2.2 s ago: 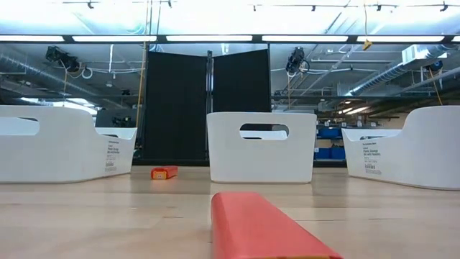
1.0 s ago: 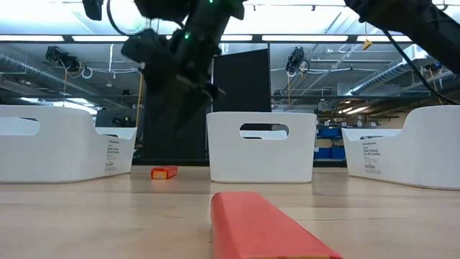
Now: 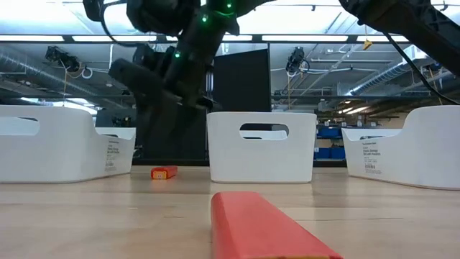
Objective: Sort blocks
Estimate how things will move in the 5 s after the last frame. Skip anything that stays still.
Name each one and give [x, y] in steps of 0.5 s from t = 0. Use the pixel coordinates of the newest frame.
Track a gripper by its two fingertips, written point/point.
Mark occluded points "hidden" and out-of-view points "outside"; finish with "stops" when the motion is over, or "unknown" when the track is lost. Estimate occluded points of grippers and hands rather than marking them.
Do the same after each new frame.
red rectangular block: [164, 172] [164, 172] [158, 172] [154, 173] stops
robot's right gripper: [140, 137]/[168, 142] [136, 137]/[146, 135] [155, 146]/[163, 146] [153, 171]/[161, 167] [147, 155]/[155, 155] [145, 159]/[156, 159] [140, 156]/[158, 157] [125, 137]/[166, 151] [129, 144]/[172, 155] [133, 145]/[170, 154] [140, 147]/[162, 153]

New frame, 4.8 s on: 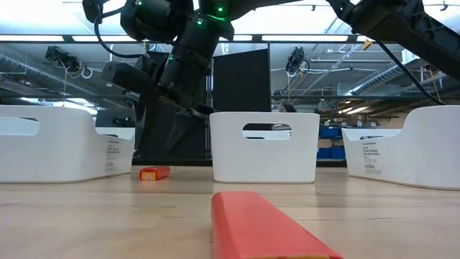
red rectangular block: [154, 173] [154, 173] [154, 173] [154, 173] [154, 173] [154, 173] [151, 173] [154, 170] [156, 169] [155, 136] [167, 93]
white plastic bin: [264, 147] [264, 147] [268, 148] [272, 148] [272, 148] [280, 149] stops
robot's right gripper: [138, 147]/[165, 153] [139, 147]/[154, 151] [172, 159]/[164, 154] [160, 155]/[142, 145] [152, 159]/[131, 147] [167, 167]/[146, 157] [161, 181]/[139, 170] [153, 178]/[142, 173] [155, 180]/[147, 177] [150, 170]/[143, 167] [155, 91]/[150, 88]

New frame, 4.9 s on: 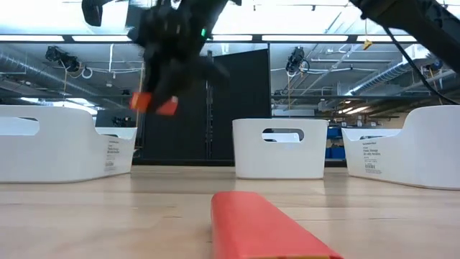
red rectangular block: [154, 104] [227, 78] [260, 109] hidden hidden hidden hidden hidden hidden hidden hidden
red rectangular block: [260, 232] [260, 232] [260, 232] [260, 232] [260, 232] [260, 232] [260, 232] [283, 234] [296, 163] [306, 73] [273, 105]
robot's left gripper: outside outside [153, 10]/outside [150, 46]/[152, 30] [193, 42]/[183, 26] [242, 30]/[192, 20] [284, 139]/[186, 155] [316, 240]/outside outside [316, 77]/[305, 76] [274, 104]/[273, 105]
robot's right gripper: [150, 110]/[145, 106] [223, 82]/[219, 82] [260, 103]/[252, 105] [272, 60]/[267, 65] [303, 6]/[300, 16] outside/[311, 3] outside outside outside stops

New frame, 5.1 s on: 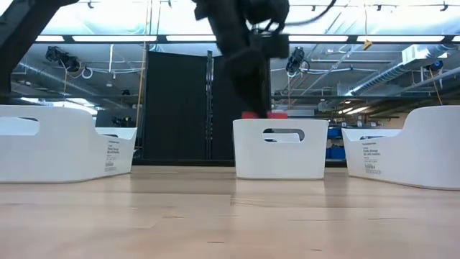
robot's left gripper: [264, 118]/[264, 119] [258, 98]/[261, 95] outside outside outside outside outside outside outside [45, 36]/outside outside
robot's right gripper: outside outside outside outside outside/[304, 2] outside/[400, 10] outside [394, 0]/[369, 25] [388, 3]/[364, 25] outside [458, 11]/[414, 44]

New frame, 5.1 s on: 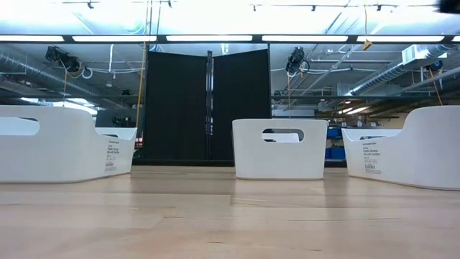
robot's left gripper: outside outside outside outside outside [96, 49]/[82, 16] outside outside outside outside [77, 57]/[81, 55]
robot's right gripper: outside outside outside outside outside [381, 66]/[383, 66] [384, 98]/[392, 93] [373, 74]/[381, 76] [372, 74]/[380, 75] [372, 74]/[379, 75] [367, 69]/[374, 73]

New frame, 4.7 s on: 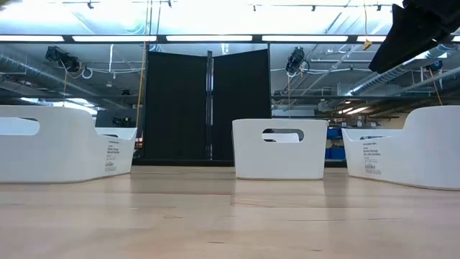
robot's left gripper: outside [78, 77]/[85, 78] [117, 44]/[119, 38] [185, 14]/[185, 14] [131, 37]/[131, 37] [134, 73]/[134, 73] [129, 73]/[129, 73] [121, 68]/[121, 68] stops
robot's right gripper: [371, 73]/[378, 74] [366, 68]/[373, 72] [340, 29]/[340, 36] outside [359, 24]/[359, 24] [377, 39]/[377, 39] [385, 37]/[385, 37] [373, 59]/[373, 59] [370, 62]/[370, 62] stops

